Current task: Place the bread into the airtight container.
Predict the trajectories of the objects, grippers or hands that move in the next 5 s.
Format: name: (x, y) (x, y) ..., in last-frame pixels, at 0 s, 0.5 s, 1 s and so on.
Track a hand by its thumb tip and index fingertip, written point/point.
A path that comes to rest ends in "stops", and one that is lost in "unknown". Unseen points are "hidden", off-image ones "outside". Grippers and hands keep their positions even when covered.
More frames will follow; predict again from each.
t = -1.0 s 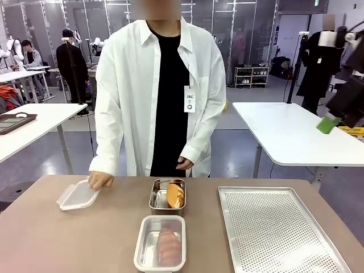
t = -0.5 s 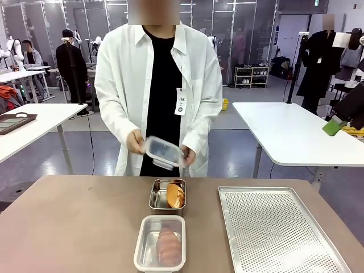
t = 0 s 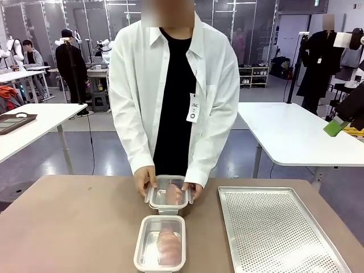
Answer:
clear plastic lid: (169, 192) (169, 192) (168, 193) (168, 193) (167, 193) (166, 193) (166, 193) (165, 193) (162, 192) (156, 191) (152, 188)
golden bread roll: (175, 196) (175, 196) (175, 196) (174, 196) (174, 196) (173, 196) (173, 196) (173, 196) (172, 196) (171, 196) (162, 197)
hand on the left: (155, 186)/(144, 196) (155, 187)/(146, 197) (155, 188)/(147, 199) (155, 188)/(145, 198) (154, 187)/(143, 197) (153, 188)/(144, 198) (154, 189)/(146, 199) (152, 189)/(143, 199) (150, 187)/(139, 197) (144, 186)/(132, 195) (139, 181)/(128, 192)
hand on the right: (184, 189)/(193, 198) (184, 189)/(192, 200) (184, 188)/(191, 202) (183, 189)/(191, 201) (181, 190)/(190, 203) (181, 191)/(189, 202) (182, 190)/(188, 201) (181, 189)/(187, 200) (178, 188)/(184, 197) (170, 187)/(176, 195) (169, 181)/(175, 194)

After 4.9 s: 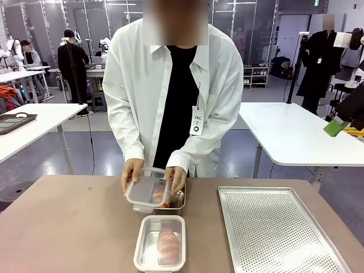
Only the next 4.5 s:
clear plastic lid: (148, 188) (168, 191) stops
hand on the left: (135, 180)/(125, 191) (156, 185)/(143, 195) (155, 189)/(145, 199) (154, 192)/(147, 202) (169, 211)/(164, 214) (155, 193)/(151, 197) (142, 176)/(138, 179) (161, 174)/(156, 177) (171, 175)/(167, 177) (163, 175)/(159, 177)
hand on the right: (166, 179)/(172, 192) (183, 190)/(190, 201) (172, 184)/(180, 194) (161, 177)/(169, 187) (166, 182)/(167, 189) outside outside outside outside outside

